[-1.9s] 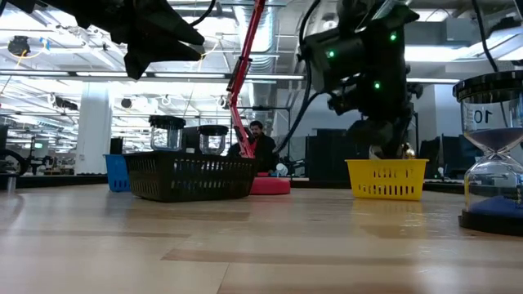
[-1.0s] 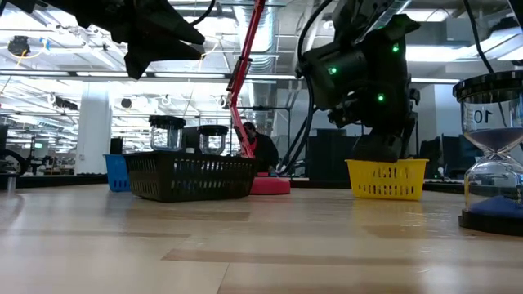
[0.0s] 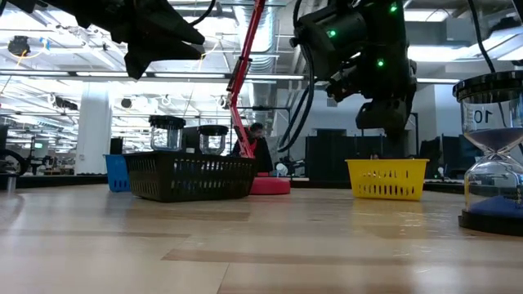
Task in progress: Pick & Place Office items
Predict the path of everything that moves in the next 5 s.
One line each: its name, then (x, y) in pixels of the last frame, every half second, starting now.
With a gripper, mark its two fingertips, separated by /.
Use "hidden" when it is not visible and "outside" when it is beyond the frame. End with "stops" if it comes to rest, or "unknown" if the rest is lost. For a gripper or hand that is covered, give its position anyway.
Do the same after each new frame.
robot's right gripper: (395, 142)/(397, 136) (395, 125)/(395, 123) (402, 78)/(402, 78) (424, 38)/(424, 38) (391, 64)/(390, 66) (388, 48)/(379, 61) (406, 3)/(381, 36) (450, 21)/(399, 63) (489, 56)/(426, 94) outside/(450, 114) outside/(454, 127)

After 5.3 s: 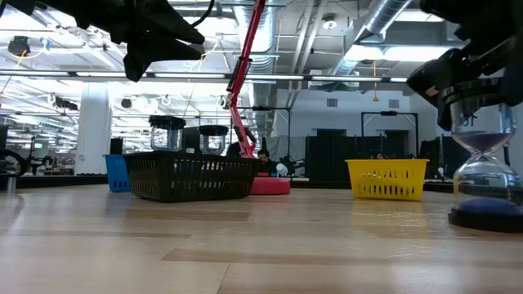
hourglass with blue sand: (485, 155) (466, 156) (442, 157) (412, 144) (348, 98) (276, 49) (220, 63) (211, 105) (215, 125) (216, 126) (214, 129)
robot's left gripper: (201, 54)/(204, 42) (201, 54)/(204, 42) (201, 54)/(204, 42) (201, 54)/(204, 42) (195, 24)/(196, 10) (193, 16)/(193, 1) outside (183, 3)/outside stops
robot's right gripper: (501, 104)/(446, 127) (465, 109)/(427, 131) (441, 108)/(411, 129) (422, 109)/(398, 128) (351, 47)/(339, 78) outside/(275, 22) (219, 19)/(222, 38) (189, 74)/(197, 89) (203, 93)/(211, 106) (203, 94)/(211, 106) (193, 83)/(202, 97)

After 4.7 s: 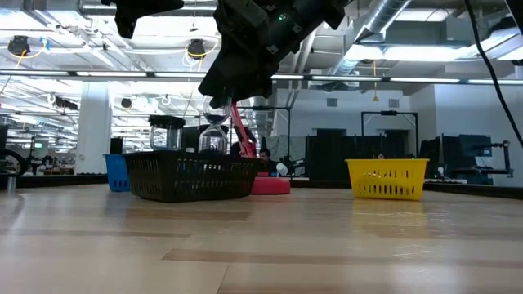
hourglass with blue sand: (215, 126) (214, 131) (213, 137) (212, 144) (210, 151) (209, 156) (208, 157) (227, 156) (246, 156) stops
black plastic basket: (190, 176) (191, 176) (191, 176) (192, 176) (193, 176) (193, 176) (193, 176) (211, 175) (229, 175) stops
black-capped hourglass: (167, 156) (167, 156) (167, 156) (168, 156) (168, 156) (168, 156) (168, 156) (189, 154) (210, 153) stops
black-capped hourglass: (212, 159) (212, 159) (212, 159) (212, 159) (212, 159) (212, 159) (212, 159) (228, 159) (244, 159) stops
robot's right gripper: (201, 92)/(210, 105) (195, 85)/(204, 100) (192, 96)/(202, 110) (195, 106)/(204, 119) (194, 122)/(204, 134) (193, 127)/(205, 140) (196, 130)/(209, 145) (236, 158)/(245, 168) (260, 155)/(270, 166) (261, 127)/(268, 141) (289, 135)/(293, 146)

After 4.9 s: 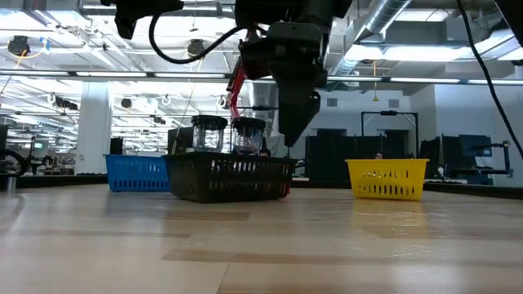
robot's right gripper: (282, 133)/(287, 146) (356, 131)/(351, 137) (519, 101)/(458, 116) outside outside outside outside outside outside outside outside

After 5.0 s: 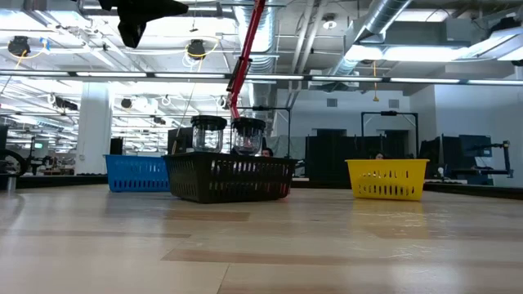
green looped item: hidden hidden hidden hidden (507, 59) (450, 102) (393, 148) (390, 164) stops
robot's left gripper: (188, 7)/outside (188, 7)/outside (188, 7)/outside (188, 7)/outside (188, 7)/outside (188, 7)/outside (188, 13)/outside (187, 11)/outside (184, 3)/outside (157, 15)/(158, 7) (142, 39)/(141, 33)
robot's right gripper: outside outside outside outside outside (425, 101)/(421, 100) (378, 142)/(377, 140) (382, 146)/(378, 140) (402, 110)/(393, 100) (389, 67)/(390, 71) (403, 52)/(401, 60)

